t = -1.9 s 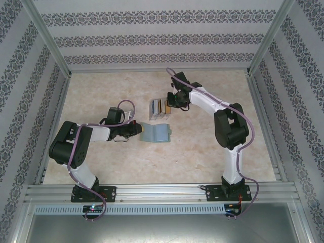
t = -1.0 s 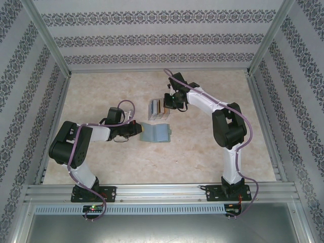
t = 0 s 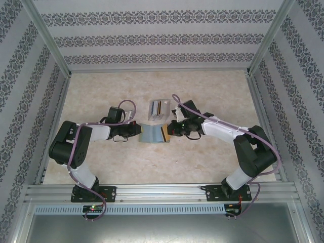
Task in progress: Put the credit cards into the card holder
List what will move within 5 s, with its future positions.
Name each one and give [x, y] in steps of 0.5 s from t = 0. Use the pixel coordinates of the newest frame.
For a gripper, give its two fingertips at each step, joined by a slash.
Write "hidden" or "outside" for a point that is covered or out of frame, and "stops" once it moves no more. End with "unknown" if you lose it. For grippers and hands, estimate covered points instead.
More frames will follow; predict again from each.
blue-green card holder: [154, 133] [159, 138] stops
orange credit card with black stripe: [167, 133] [163, 137] [163, 137] [162, 136] [162, 136] [159, 136] [157, 136] stops
robot's left gripper: [142, 131]/[142, 131] [148, 134]/[149, 133] [146, 134]/[147, 134] stops
robot's right gripper: [168, 132]/[168, 132] [165, 138]/[166, 138] [167, 137]/[167, 137] [166, 137]/[166, 138] [163, 136]/[164, 136] [159, 136]/[160, 137] [157, 136]/[161, 137] [158, 138]/[159, 138] [157, 138]/[160, 139] [162, 138]/[168, 139] [162, 139]/[169, 140]

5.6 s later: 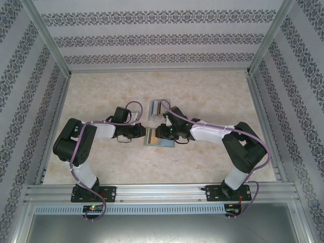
clear plastic card box: [159, 109] [159, 109] [159, 109] [159, 109] [159, 110] [158, 110] [157, 110] [155, 110] [155, 110] [153, 110] [151, 111]
robot's left gripper: [146, 134]/[147, 133] [140, 131]/[144, 130] stops
robot's right gripper: [156, 135]/[161, 135] [150, 136]/[155, 137] [161, 114]/[167, 114] [159, 106]/[167, 107] [156, 105]/[163, 107] [158, 106]/[166, 108] [154, 106]/[162, 108] [152, 107]/[157, 109] [153, 106]/[158, 108] [156, 106]/[157, 106] [162, 107]/[162, 107]

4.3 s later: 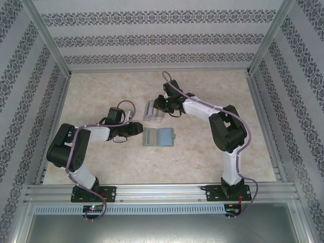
orange credit card with black stripe: [156, 107] [158, 107] [169, 113] [171, 122] [174, 131] [174, 135] [173, 134] [171, 134] [167, 134] [162, 133] [162, 136]
robot's right gripper: [155, 106]/[158, 107] [159, 106]/[159, 106] [169, 113]/[169, 113] [177, 132]/[177, 132] [176, 134]/[177, 134] [175, 134]/[176, 134] [174, 133]/[174, 133] [172, 133]/[172, 133] [165, 136]/[166, 136] [160, 134]/[161, 134] [165, 134]/[165, 134]

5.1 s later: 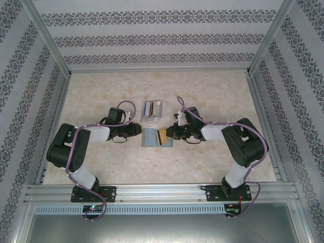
orange credit card with black stripe: [162, 137] [160, 137] [158, 135] [156, 135] [156, 137] [156, 138] [153, 140] [151, 138] stops
robot's left gripper: [138, 132]/[142, 131] [139, 132]/[141, 132] [140, 132]/[141, 132] [141, 132]/[141, 132] [141, 132]/[141, 132] [141, 132]/[141, 132] [141, 132]/[141, 132] [141, 132]/[141, 132] [141, 132]/[141, 132] [141, 136]/[141, 136] [141, 137]/[141, 137]
robot's right gripper: [165, 135]/[165, 135] [163, 136]/[163, 136] [162, 134]/[162, 134] [158, 134]/[159, 135] [159, 136]/[159, 137] [158, 138]/[159, 138] [156, 139]/[156, 139] [154, 137]/[155, 138] stops

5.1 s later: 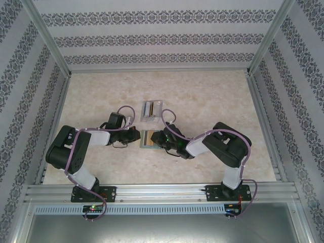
blue-green card holder: [155, 139] [163, 140] [170, 141] stops
orange credit card with black stripe: [150, 138] [158, 140] [165, 140] [164, 140] stops
robot's left gripper: [141, 137]/[141, 137] [141, 138]/[142, 138] [137, 128]/[140, 128] [131, 128]/[136, 128] stops
robot's right gripper: [152, 137]/[153, 138] [159, 135]/[164, 137] [171, 131]/[187, 133] [174, 142]/[184, 142] [175, 141]/[183, 141] [173, 143]/[181, 143] [168, 138]/[175, 140] [169, 134]/[176, 136] [173, 141]/[181, 143] [176, 141]/[184, 142] [176, 143]/[183, 144]

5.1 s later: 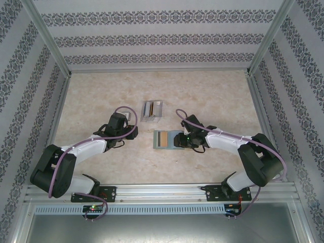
robot's left gripper: [130, 130]/[136, 130] [130, 130]/[136, 130] [130, 130]/[136, 130] [130, 130]/[136, 130] [130, 129]/[136, 130] [131, 130]/[136, 130] [127, 129]/[138, 129] [120, 126]/[136, 126] [117, 126]/[134, 125] stops
robot's right gripper: [176, 143]/[183, 144] [178, 141]/[184, 141] [174, 142]/[181, 142] [175, 142]/[182, 142] [171, 142]/[177, 142] [165, 136]/[170, 137] [154, 137]/[161, 138] [152, 109]/[168, 110] [151, 104]/[164, 107] [149, 106]/[159, 108] [148, 107]/[156, 109]

